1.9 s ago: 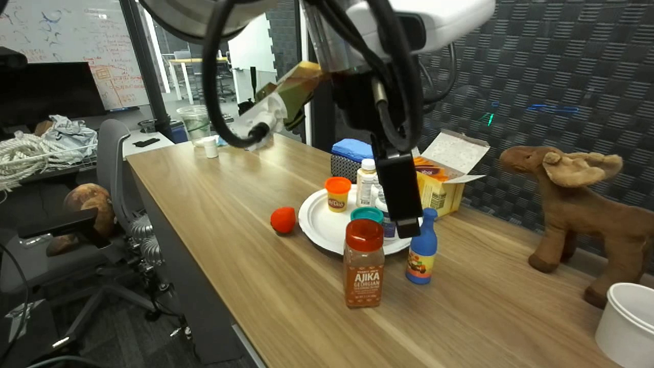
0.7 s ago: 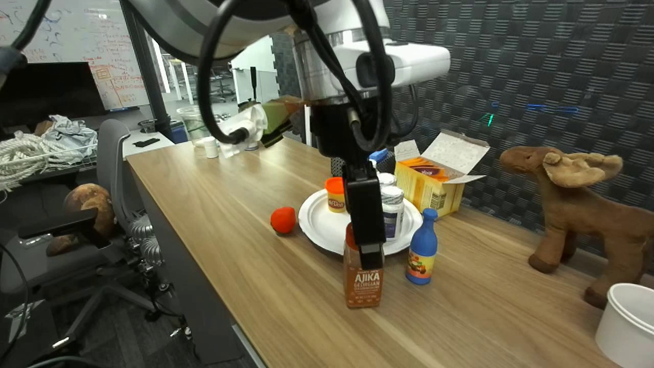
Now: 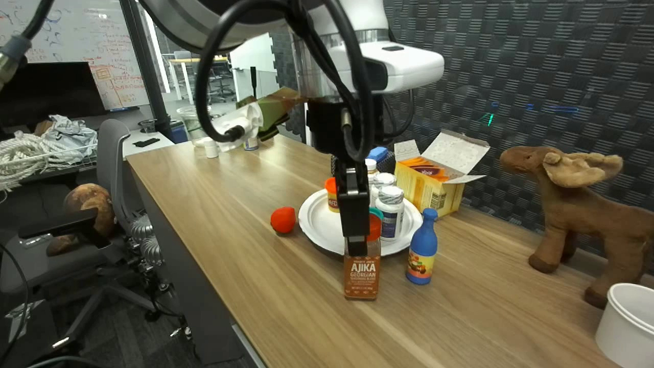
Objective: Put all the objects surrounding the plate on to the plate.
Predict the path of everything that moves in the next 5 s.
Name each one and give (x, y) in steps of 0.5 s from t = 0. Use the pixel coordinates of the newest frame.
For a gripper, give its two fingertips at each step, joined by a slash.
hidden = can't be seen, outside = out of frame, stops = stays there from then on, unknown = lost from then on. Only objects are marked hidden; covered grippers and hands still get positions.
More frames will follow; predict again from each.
Ajika spice jar with red lid: (363, 257) (370, 236) (341, 211) (306, 186) (320, 176) (333, 176) (330, 189) (336, 198) (351, 196) (365, 193) (369, 193)
gripper: (359, 254)/(356, 232) (368, 239)/(364, 218) (324, 175)/(322, 162) (302, 178)/(297, 168) (321, 167)/(312, 159) (335, 166)/(323, 158) (333, 182)/(320, 173) (339, 193)/(326, 183) (357, 188)/(344, 178) (371, 191)/(358, 181) (374, 193)/(352, 178)

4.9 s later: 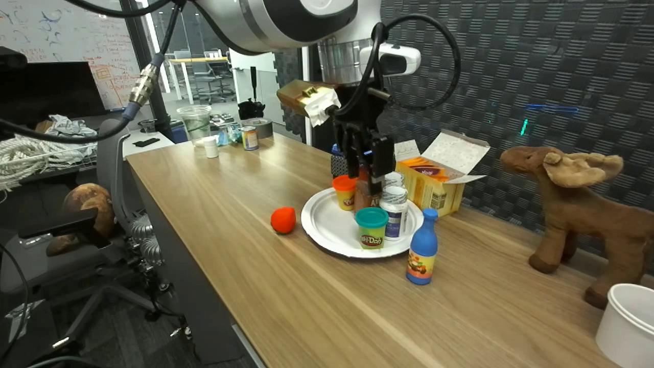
red toy strawberry: (283, 220) (283, 220) (283, 220) (283, 220) (282, 217) (283, 215) (285, 210) (286, 204) (290, 200) (302, 199) (314, 197)
gripper: (375, 193)/(355, 179) (348, 183)/(324, 162) (291, 201)/(290, 170) (288, 224)/(296, 195) (290, 232)/(298, 205) (280, 233)/(292, 207) (269, 232)/(279, 212) (269, 226)/(276, 213) (285, 200)/(289, 187) (304, 197)/(306, 184) (311, 206)/(312, 193)

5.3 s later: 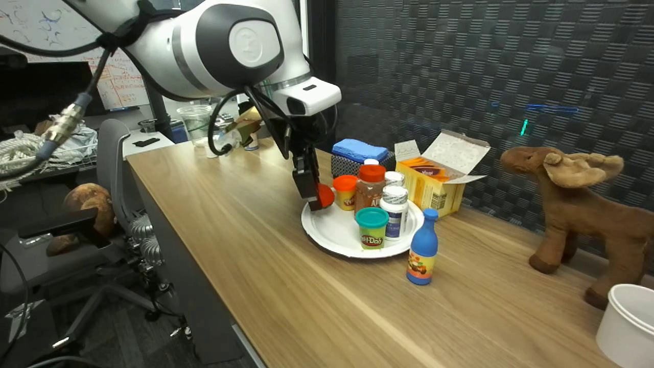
blue toy bottle: (422, 249) (422, 249) (422, 249) (422, 249) (422, 249) (422, 249) (422, 249) (422, 249) (422, 247) (423, 231) (410, 198)
gripper: (317, 208)/(317, 196) (309, 212)/(308, 191) (312, 184)/(309, 159) (357, 161)/(354, 133) (403, 158)/(397, 132) (433, 187)/(425, 157) (441, 213)/(434, 178) (437, 227)/(433, 200) (439, 221)/(438, 213) (442, 212)/(441, 204) (425, 161)/(426, 154)

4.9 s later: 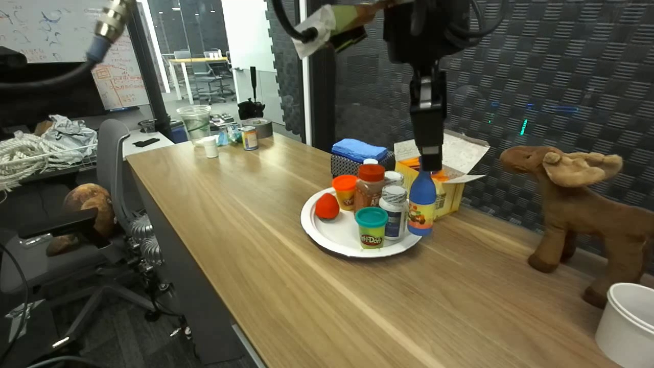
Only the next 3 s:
blue toy bottle: (422, 199) (379, 194) (335, 188) (335, 197) (334, 206) (340, 208) (340, 208)
gripper: (434, 171)/(434, 164) (381, 156)/(383, 149) (337, 161)/(339, 154) (324, 169)/(326, 163) (334, 184)/(335, 178) (339, 183)/(339, 176) (342, 181)/(344, 158)

